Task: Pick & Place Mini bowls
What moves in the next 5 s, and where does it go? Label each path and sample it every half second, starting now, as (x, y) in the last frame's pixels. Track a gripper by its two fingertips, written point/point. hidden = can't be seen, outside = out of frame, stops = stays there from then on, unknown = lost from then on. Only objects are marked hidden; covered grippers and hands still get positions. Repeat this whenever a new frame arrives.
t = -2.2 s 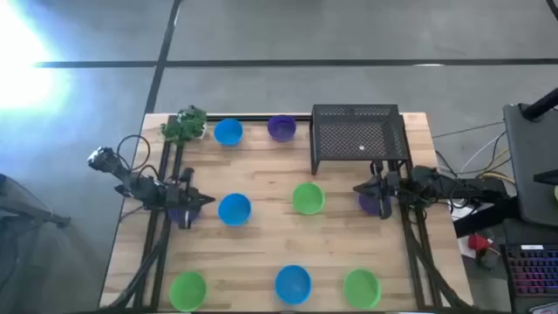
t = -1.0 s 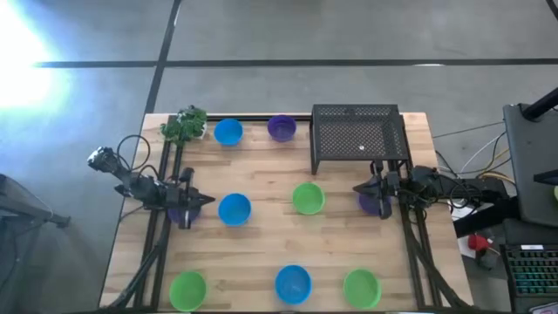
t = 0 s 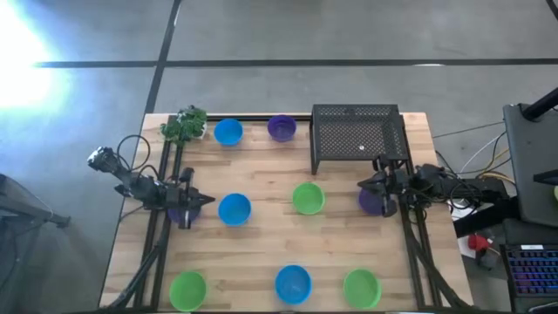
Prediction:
robot's right gripper: (358, 184)/(358, 184) (365, 179)/(365, 179) (376, 166)/(376, 166) (366, 163)/(366, 163) (371, 172)/(371, 172) (373, 184)/(373, 184) (368, 188)/(368, 188) (362, 193)/(365, 190) (360, 199)/(364, 196) (359, 202)/(363, 200) (357, 205)/(360, 203)

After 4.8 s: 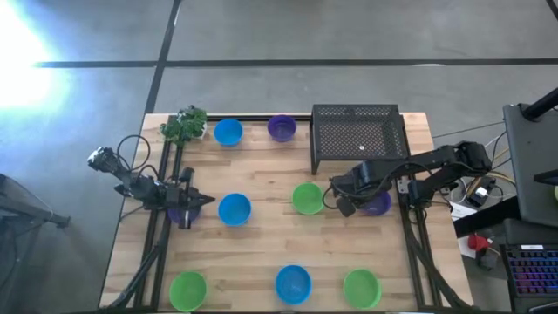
purple mini bowl: (374, 200) (375, 200) (378, 200) (366, 203) (358, 201) (365, 176) (373, 151) (382, 133) (391, 129) stops
robot's right gripper: (359, 204)/(362, 202) (357, 206)/(361, 203) (359, 206)/(361, 205) (349, 210)/(349, 210) (344, 213)/(344, 213) (353, 188)/(353, 188) (357, 159)/(357, 159) (367, 140)/(367, 140) (376, 136)/(377, 136) stops

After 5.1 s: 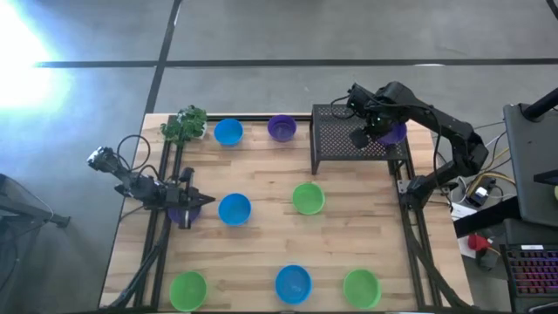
robot's right gripper: (374, 137)/(374, 137) (374, 137)/(375, 136) (371, 137)/(376, 135) (370, 132)/(373, 130) (365, 140)/(367, 139) (365, 149)/(365, 149) (370, 143)/(370, 143) (372, 138)/(372, 138) (376, 136)/(376, 136) (370, 140)/(370, 140) (351, 151)/(351, 151)

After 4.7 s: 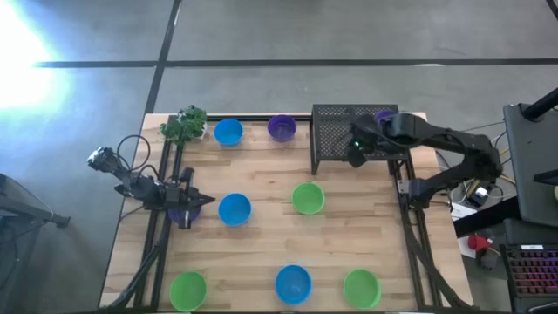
robot's left gripper: (216, 202)/(216, 202) (216, 202)/(216, 202) (215, 200)/(215, 200) (215, 182)/(215, 182) (219, 183)/(219, 183) stops
robot's right gripper: (364, 140)/(364, 140) (339, 163)/(339, 163) (330, 181)/(330, 181) (334, 184)/(334, 184) (331, 193)/(332, 193) (326, 195)/(331, 192) (324, 194)/(329, 192) (322, 198)/(327, 196) (320, 200)/(323, 198) (313, 196)/(313, 196) (315, 184)/(315, 184)

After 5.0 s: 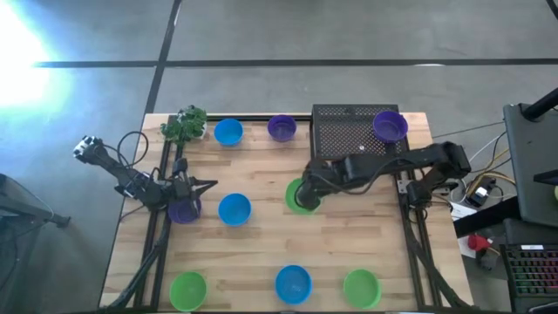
green mini bowl: (303, 196) (319, 173) (335, 149) (351, 126) (351, 126) (354, 128) stops
robot's right gripper: (315, 184)/(315, 184) (338, 148)/(338, 148) (363, 122)/(363, 122) (367, 119)/(367, 119) (366, 120)/(366, 120) (365, 120)/(368, 119) (362, 123)/(367, 121) (352, 129)/(355, 128) (357, 131)/(360, 130) (361, 125)/(364, 123) (361, 124)/(364, 123)

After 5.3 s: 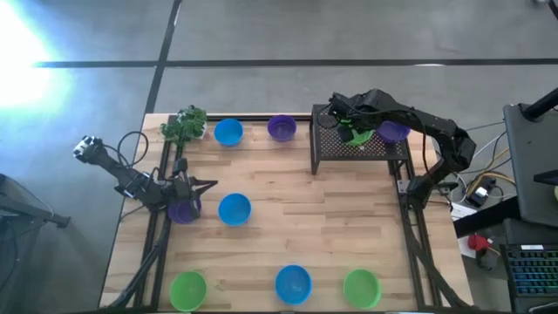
blue mini bowl: (235, 209) (235, 209) (235, 209) (235, 209) (235, 209) (235, 209) (235, 209) (235, 209) (238, 209) (249, 209) (269, 209)
robot's left gripper: (220, 185)/(220, 185) (220, 185)/(220, 185) (220, 185)/(220, 185) (220, 184)/(220, 184) (226, 191)/(226, 193) (230, 192)/(232, 198) (230, 190)/(232, 195) (229, 192)/(231, 197) (231, 196)/(231, 197) (249, 192)/(249, 192) (275, 192)/(275, 192)
robot's right gripper: (364, 124)/(367, 123) (366, 121)/(369, 119) (359, 121)/(362, 120) (342, 152)/(344, 150) (336, 170)/(339, 167) (330, 176)/(333, 174) stops

